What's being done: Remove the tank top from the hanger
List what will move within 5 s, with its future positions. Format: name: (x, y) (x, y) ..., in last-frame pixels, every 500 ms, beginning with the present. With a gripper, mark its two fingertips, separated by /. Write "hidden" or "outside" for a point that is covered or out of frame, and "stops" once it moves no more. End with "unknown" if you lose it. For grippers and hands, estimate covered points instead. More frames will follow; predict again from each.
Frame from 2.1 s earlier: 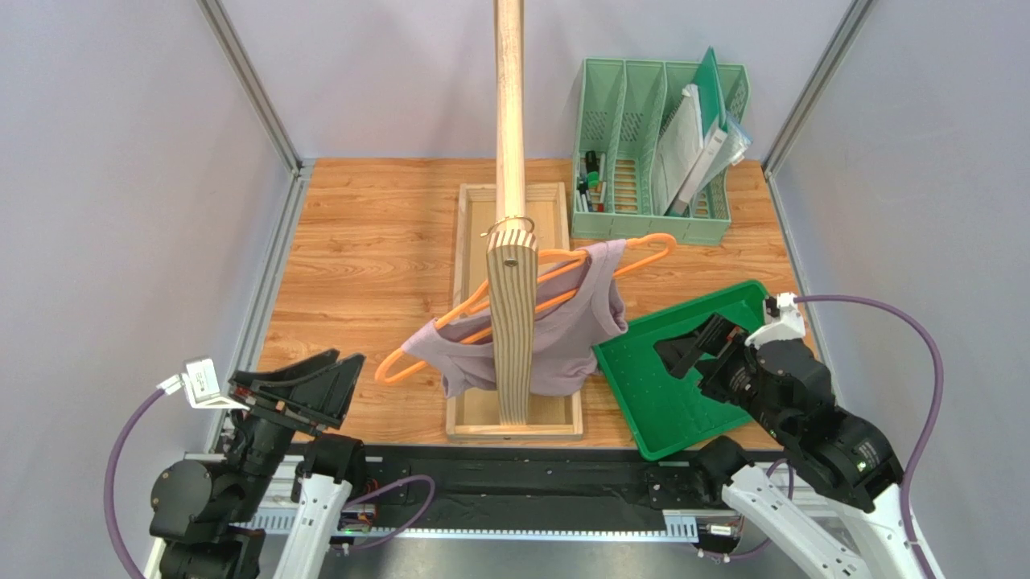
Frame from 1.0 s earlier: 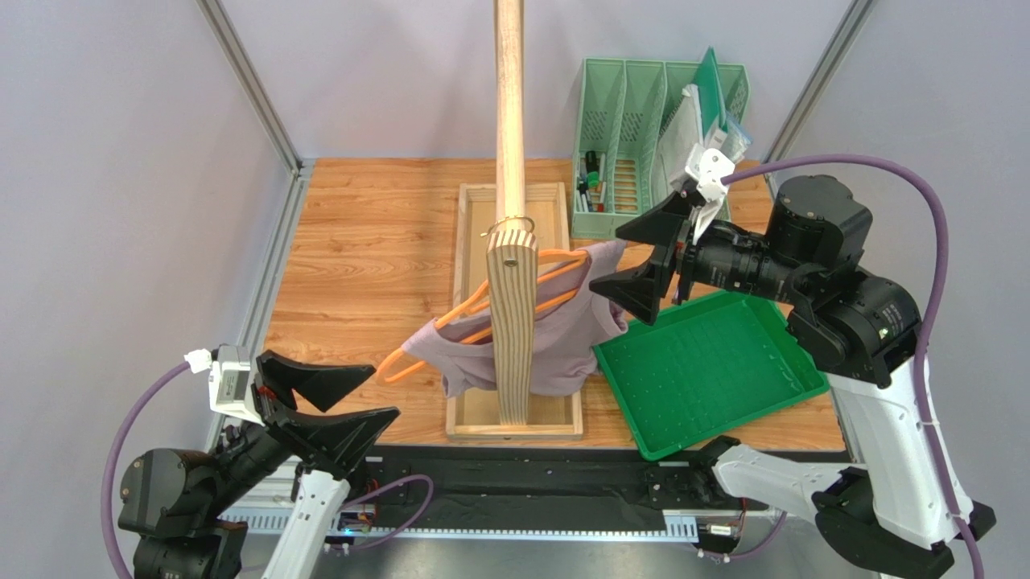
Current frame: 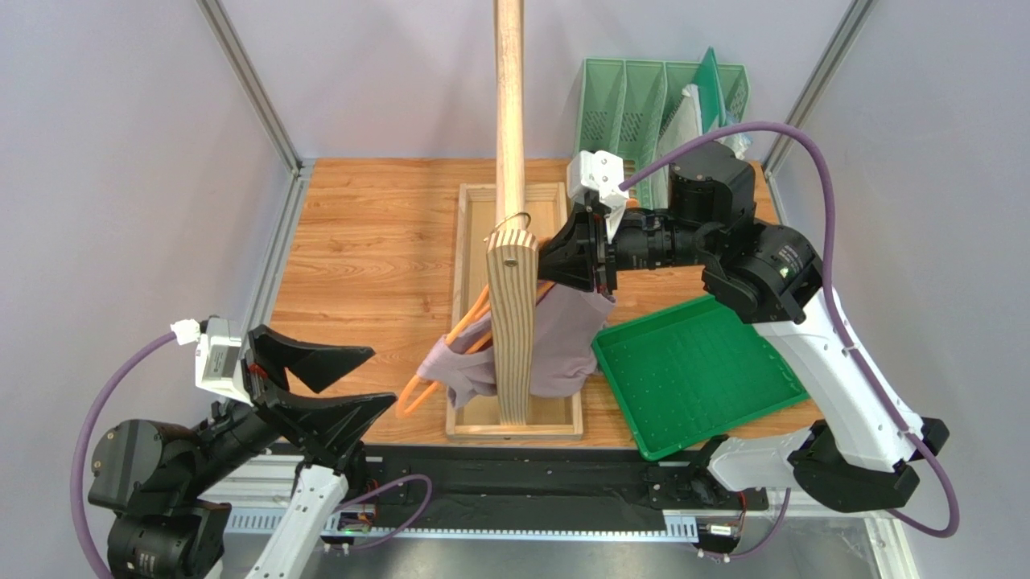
orange plastic hanger: (510, 301) (505, 290) (526, 293) (525, 289) (523, 285) (525, 258) (548, 198) (512, 232) (494, 263) (480, 270) (461, 277)
mauve tank top: (525, 343) (528, 333) (523, 336) (525, 326) (525, 334) (524, 309) (550, 254) (521, 291) (506, 312) (498, 319) (488, 324)
robot's left gripper: (372, 348)/(394, 388) (383, 308)/(403, 342) (381, 308)/(402, 345) (382, 315)/(405, 353) (384, 320)/(406, 361) (390, 312)/(410, 353) (378, 266)/(405, 299) (429, 209)/(455, 224) (443, 216)/(464, 238) (466, 247)/(466, 248) (449, 253)/(449, 253)
robot's right gripper: (525, 270)/(525, 267) (547, 214)/(547, 214) (559, 253)/(580, 198) (575, 274)/(589, 214) (531, 269)/(535, 241) (536, 248)/(536, 248) (571, 181)/(571, 181) (516, 212)/(516, 212) (495, 254)/(495, 254) (489, 258)/(489, 258) (532, 240)/(566, 231)

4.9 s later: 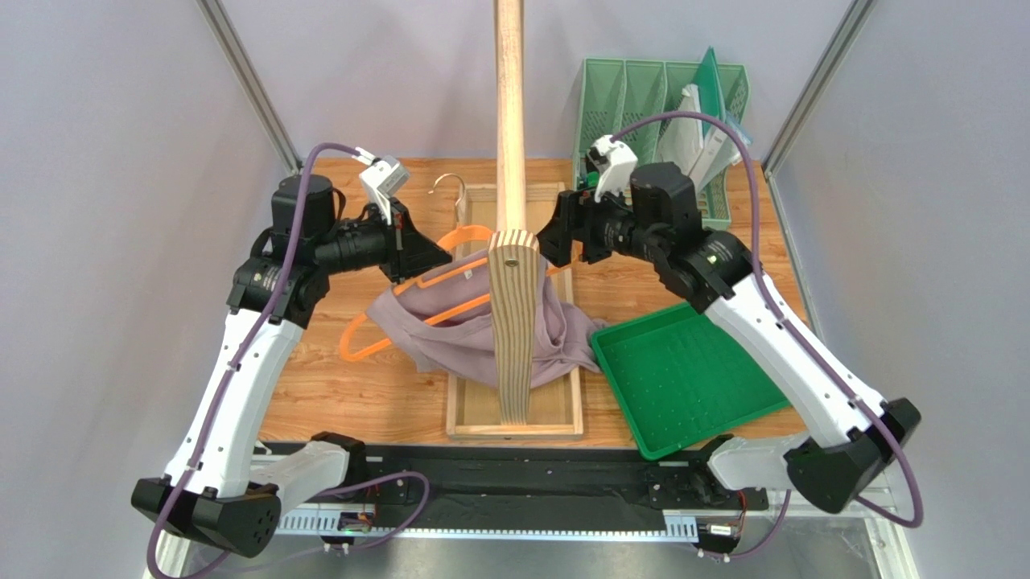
orange plastic hanger: (462, 278) (460, 275) (459, 275) (460, 274) (470, 257) (472, 196) (396, 100) (424, 83) (358, 61) (357, 120) (394, 264)
mauve tank top: (488, 325) (487, 323) (486, 322) (489, 313) (493, 319) (496, 321) (491, 281) (497, 277) (491, 316) (504, 339) (505, 341)
robot's left gripper: (450, 256)/(450, 256) (448, 251)/(448, 251) (445, 252)/(445, 252) (439, 253)/(439, 253) (439, 252)/(439, 252) (436, 188)/(436, 188) (368, 111)/(368, 111) (400, 92)/(400, 92) (328, 74)/(328, 74) (332, 149)/(332, 149) (369, 271)/(369, 271)
robot's right gripper: (530, 244)/(563, 234) (525, 244)/(546, 239) (543, 238)/(543, 238) (580, 213)/(580, 213) (580, 256)/(580, 256) (539, 270)/(539, 270) (536, 289)/(536, 289) (538, 299)/(538, 299) (514, 274)/(514, 274) (529, 275)/(530, 275) (534, 343)/(566, 334)

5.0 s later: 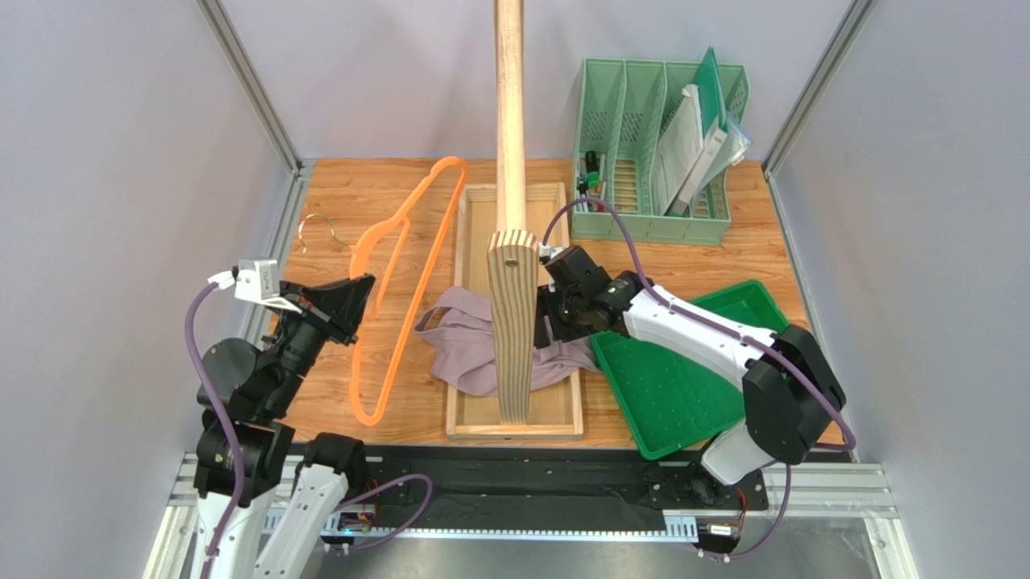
orange plastic hanger: (397, 278) (397, 286) (396, 289) (398, 292) (414, 296) (434, 307) (451, 317) (464, 325) (466, 322) (488, 250) (554, 172)
mauve tank top: (505, 341) (502, 340) (517, 302) (577, 236) (670, 298) (707, 380) (708, 375) stops
robot's left gripper: (369, 274)/(369, 274) (369, 282)/(369, 282) (367, 282)/(367, 282) (368, 287)/(368, 287) (387, 282)/(387, 282) (412, 289)/(412, 289) (438, 294)/(438, 294) (448, 301)/(448, 301) (447, 305)/(447, 305) (369, 256)/(409, 275) (316, 266)/(364, 275)
robot's right gripper: (533, 343)/(567, 334) (517, 364)/(547, 353) (533, 334)/(533, 334) (577, 211)/(577, 211) (692, 273)/(692, 273) (699, 335)/(738, 362) (635, 282)/(678, 284) (568, 317)/(574, 284) (555, 323)/(555, 323) (567, 289)/(567, 289) (618, 229)/(618, 229)

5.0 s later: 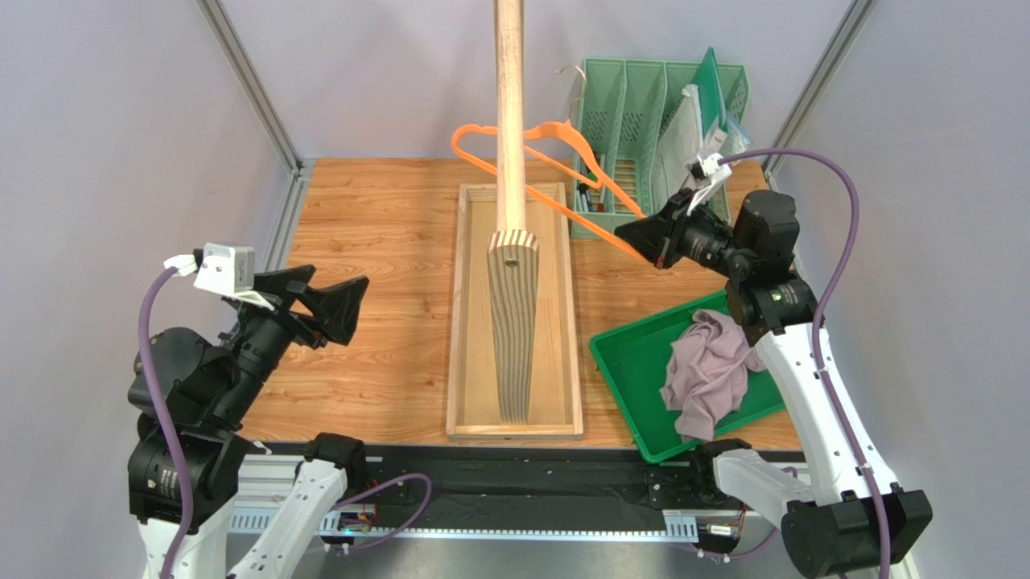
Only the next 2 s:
orange plastic hanger: (555, 174) (528, 131) (512, 180) (512, 161) (505, 174)
robot's left gripper: (316, 266)/(365, 275) (381, 294)/(415, 307) (407, 311)/(432, 332) (433, 333)/(446, 362) (446, 367)/(454, 389)
robot's right gripper: (618, 229)/(618, 229) (615, 187)/(615, 187) (603, 224)/(603, 222) (617, 240)/(654, 231) (601, 360)/(626, 359)

